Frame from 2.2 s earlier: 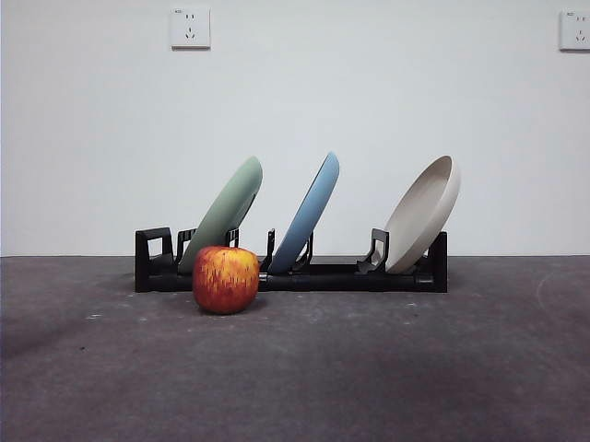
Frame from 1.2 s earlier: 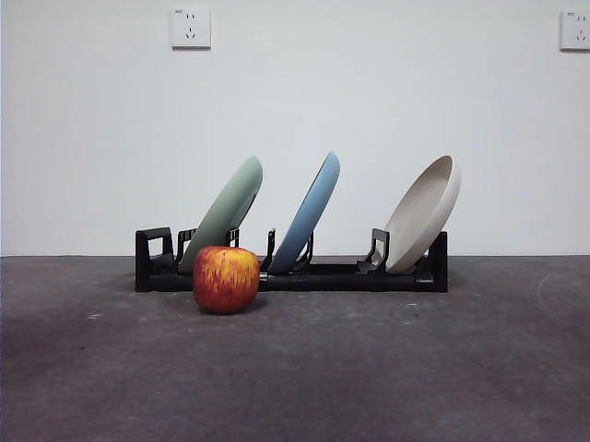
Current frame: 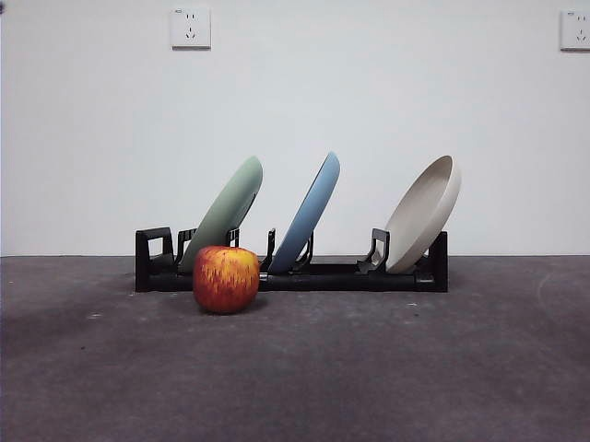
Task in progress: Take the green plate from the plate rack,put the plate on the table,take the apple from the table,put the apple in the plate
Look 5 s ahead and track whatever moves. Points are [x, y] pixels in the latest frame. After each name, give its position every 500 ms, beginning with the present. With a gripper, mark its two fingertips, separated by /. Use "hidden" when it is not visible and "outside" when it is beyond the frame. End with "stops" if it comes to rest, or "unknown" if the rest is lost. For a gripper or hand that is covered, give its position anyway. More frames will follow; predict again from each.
green plate: [220, 215] [220, 215] [220, 215] [220, 215] [220, 215] [221, 214] [225, 209] [227, 192] [234, 103] [253, 46] [297, 107]
left gripper: outside [131, 36]/[180, 2] [199, 104]/[249, 80] [228, 154]/[276, 141] [240, 175]/[276, 169] [250, 174]/[262, 173] [256, 176]/[260, 176] [253, 156]/[257, 157] [257, 59]/[261, 60] outside outside

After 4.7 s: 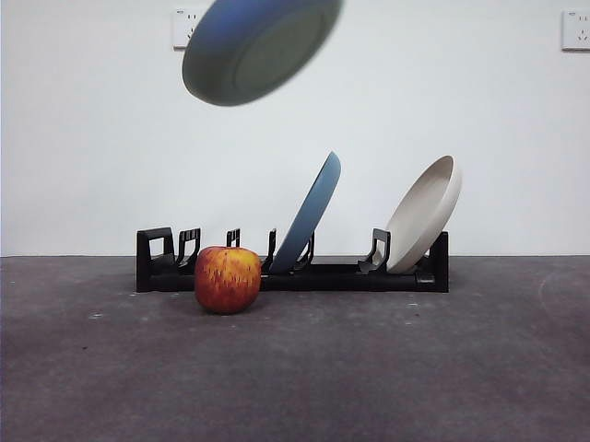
green plate: [264, 36] [319, 152] [351, 274] [359, 330] stops
left gripper: outside [380, 202]/[385, 194] [372, 288]/[376, 278] [367, 355]/[371, 341] [364, 385]/[384, 326] [368, 246]/[389, 244] outside outside outside outside outside
right gripper: outside outside outside outside outside outside outside outside [204, 134]/[279, 162] [192, 220]/[266, 231] [183, 271]/[259, 273]

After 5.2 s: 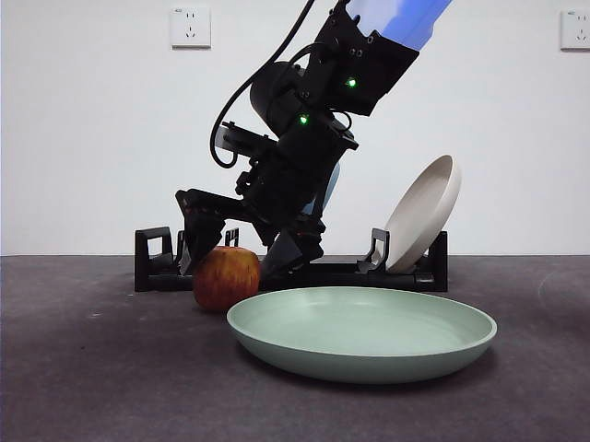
red and yellow apple: [226, 280] [230, 277] [278, 160] [340, 230] [354, 295] [359, 297] [364, 296] stops
right gripper: [183, 274]/[258, 277] [195, 274]/[252, 273] [241, 158]/[302, 158] [299, 234]/[363, 219] [311, 298]/[377, 277] [311, 277]/[384, 262] [352, 150]/[427, 178] [456, 29]/[531, 105] outside outside outside

